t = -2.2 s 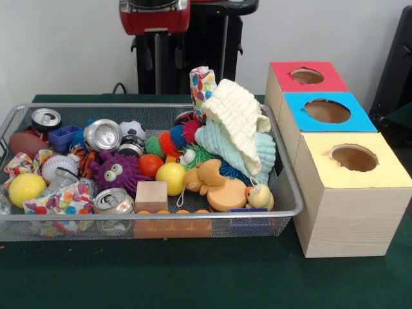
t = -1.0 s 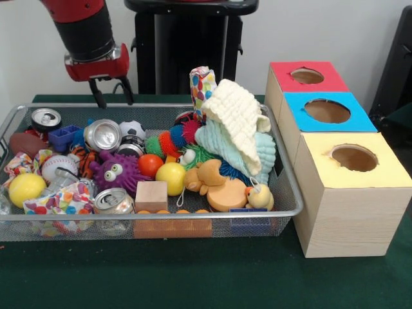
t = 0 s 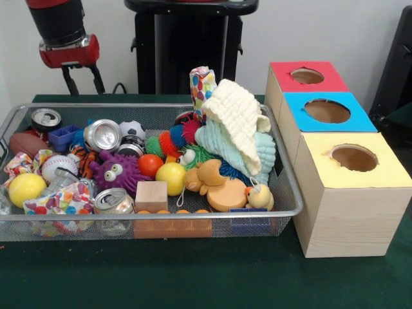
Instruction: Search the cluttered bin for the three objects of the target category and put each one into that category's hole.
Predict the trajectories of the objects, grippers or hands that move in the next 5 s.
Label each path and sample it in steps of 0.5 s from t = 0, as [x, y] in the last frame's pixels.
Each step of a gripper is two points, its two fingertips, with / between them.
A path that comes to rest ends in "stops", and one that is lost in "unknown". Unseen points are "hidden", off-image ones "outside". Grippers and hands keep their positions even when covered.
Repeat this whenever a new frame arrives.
robot gripper: [75, 96]/[102, 94] [79, 93]/[105, 90] [91, 94]/[117, 92] [108, 103]/[136, 99] [110, 109]/[139, 105] [97, 111]/[129, 108] [88, 121]/[124, 118] [96, 143]/[134, 138] [115, 168]/[156, 160] [92, 198]/[135, 189] [51, 207]/[95, 196]

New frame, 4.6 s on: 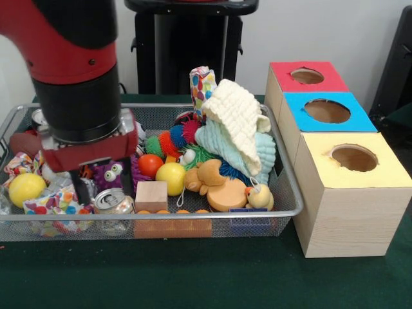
robot gripper: [85, 205]/[129, 195] [42, 207]/[86, 196] [2, 164]/[46, 154] [0, 148]/[35, 140] [18, 151]/[57, 142] [30, 155]/[68, 147] [46, 169]/[83, 158] [68, 183]/[103, 172] [84, 196]/[117, 185] [89, 205]/[122, 193] [80, 209]/[115, 198]

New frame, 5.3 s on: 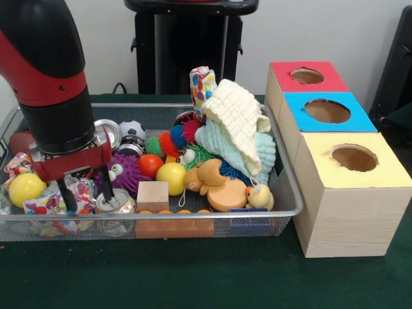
robot gripper: [72, 211]/[109, 200] [57, 203]/[95, 193] [24, 191]/[64, 183] [12, 183]/[52, 175] [22, 178]/[59, 170] [37, 179]/[72, 170] [47, 185]/[81, 176] [55, 191]/[88, 182] [58, 193]/[82, 186] [62, 195]/[81, 189] [59, 197]/[92, 187]

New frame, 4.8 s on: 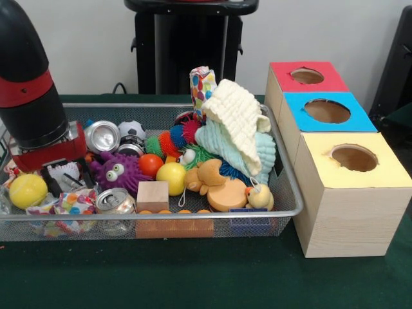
crumpled polka-dot paper: [62, 212] [62, 212] [62, 212] [64, 211] [64, 211] [65, 186] [78, 172] [101, 147] [135, 118] [156, 113] [157, 116]
robot gripper: [59, 197]/[91, 187] [61, 196]/[93, 187] [64, 197]/[92, 189] [77, 198]/[86, 196] [77, 198]/[86, 196] [79, 165]/[89, 163] [77, 132]/[87, 129] [96, 109]/[106, 106] [128, 82]/[136, 80] [149, 79]/[157, 76] [150, 77]/[174, 72]

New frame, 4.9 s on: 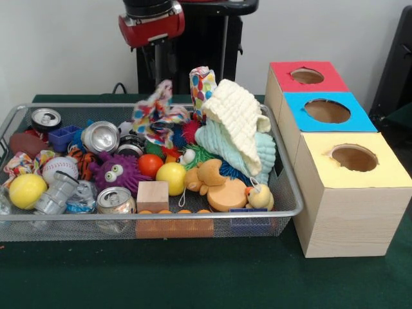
crumpled polka-dot paper: [160, 116] [144, 118] stops
robot gripper: [150, 77]/[173, 72] [152, 77]/[179, 71] [151, 86]/[178, 79] [146, 95]/[174, 89] [135, 111]/[166, 105] [123, 132]/[157, 125] [110, 156]/[144, 149] [97, 171]/[132, 163] [75, 178]/[111, 170] [58, 182]/[92, 174] [50, 181]/[84, 174]

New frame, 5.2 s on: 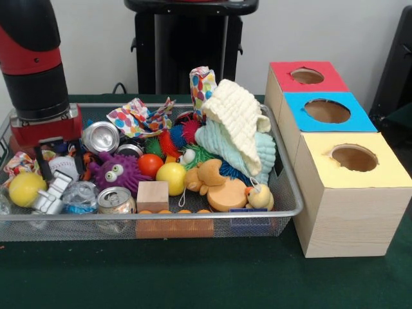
robot gripper: [48, 180]/[81, 173] [52, 181]/[85, 174] [57, 176]/[92, 170] [61, 160]/[98, 154] [65, 161]/[101, 154] [73, 175]/[107, 167] [79, 184]/[114, 175] [86, 194]/[118, 185] [79, 198]/[111, 189] [62, 194]/[97, 186] [48, 195]/[84, 188]

